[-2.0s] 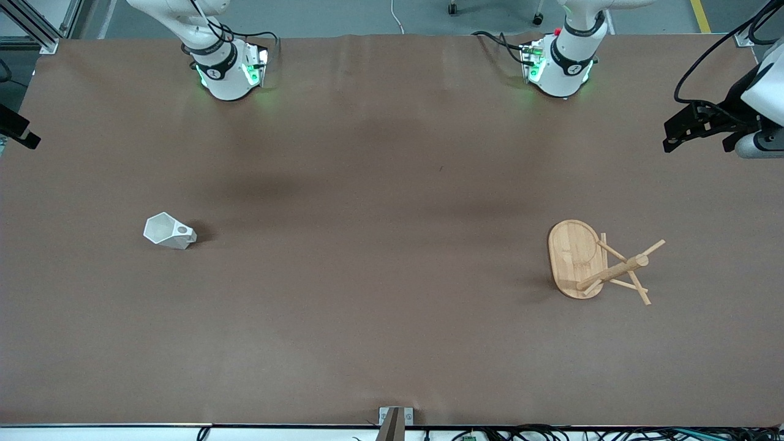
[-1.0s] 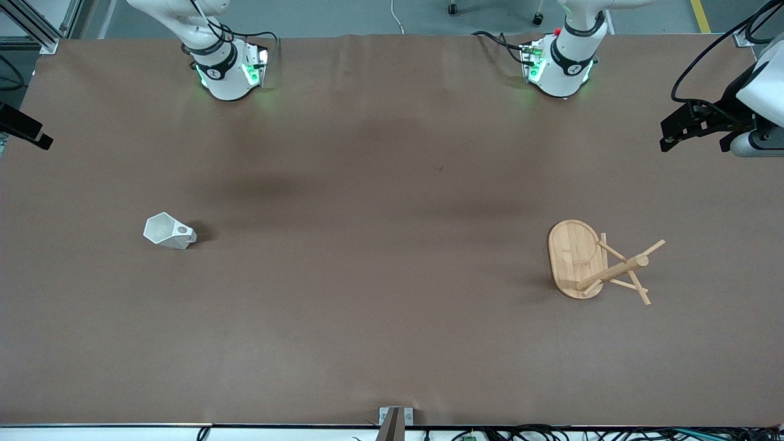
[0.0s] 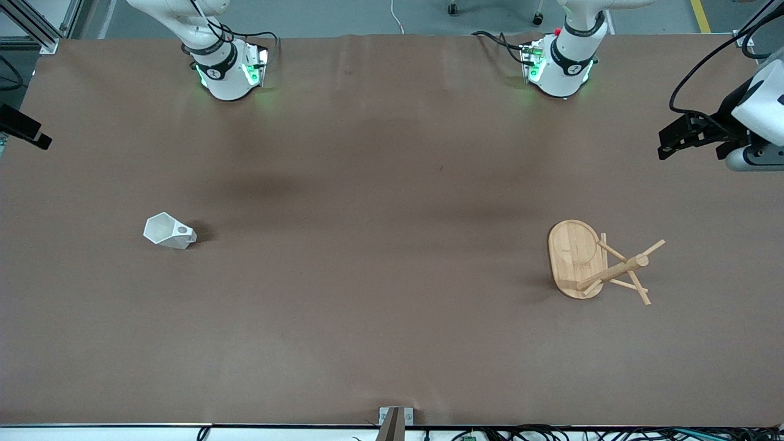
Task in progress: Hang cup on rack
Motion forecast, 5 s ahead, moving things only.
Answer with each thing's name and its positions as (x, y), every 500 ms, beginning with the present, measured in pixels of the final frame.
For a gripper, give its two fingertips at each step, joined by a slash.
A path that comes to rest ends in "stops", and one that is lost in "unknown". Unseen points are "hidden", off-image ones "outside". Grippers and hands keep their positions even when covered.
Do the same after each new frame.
white faceted cup: (170, 232) (170, 232) (170, 232) (170, 232) (170, 232) (170, 232) (170, 232) (170, 232) (170, 232) (169, 226) (200, 211)
robot's right gripper: outside/(47, 144) outside/(47, 144) outside/(47, 144) outside/(47, 144) outside/(47, 144) (53, 177)/(95, 181) (111, 209)/(146, 211) (129, 226)/(161, 226) (146, 230)/(164, 230) (156, 230)/(157, 230) (160, 213)/(161, 213)

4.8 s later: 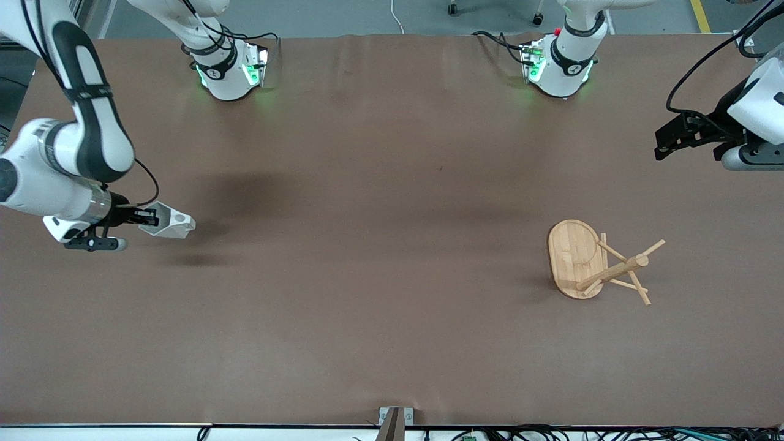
white faceted cup: (167, 221) (244, 199) (314, 177) (355, 155) (380, 135) (383, 131) (385, 129) (386, 130) (399, 141) (442, 166) (496, 187)
robot's left gripper: (659, 156)/(714, 156) (651, 154)/(706, 156) (530, 124)/(577, 144) (424, 99)/(459, 134) (383, 95)/(407, 134) (385, 98)/(404, 138) (392, 109)/(405, 140) (392, 110)/(405, 141) (403, 121)/(417, 151) (451, 139)/(473, 167) (489, 157)/(521, 175)
robot's right gripper: (153, 221)/(154, 221) (214, 204)/(216, 204) (305, 178)/(307, 178) (349, 157)/(350, 157) (376, 136)/(377, 135) (380, 130)/(381, 129) (381, 129)/(382, 128) (381, 129)/(383, 126) (351, 151)/(361, 141) (254, 198)/(277, 196) (132, 221)/(169, 224)

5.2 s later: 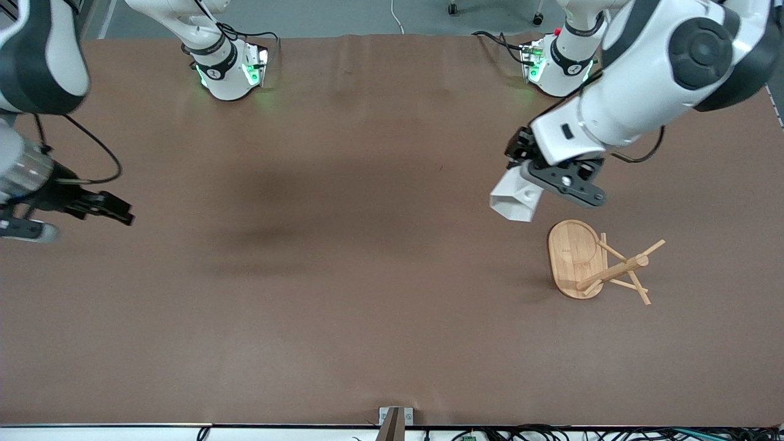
white faceted cup: (517, 195) (548, 207) (566, 220) (569, 238) (572, 243) (578, 246) (586, 249) (595, 258) (601, 272) (600, 266) (600, 266)
robot's left gripper: (512, 166)/(544, 182) (540, 182)/(571, 192) (557, 197)/(587, 206) (559, 217)/(587, 227) (565, 221)/(593, 231) (568, 223)/(596, 234) (578, 225)/(606, 236) (582, 229)/(610, 238) (596, 234)/(634, 246) (621, 209)/(665, 213) (667, 173)/(721, 177)
robot's right gripper: (85, 215)/(127, 220) (22, 163)/(70, 174) outside/(45, 152) outside/(41, 151) stops

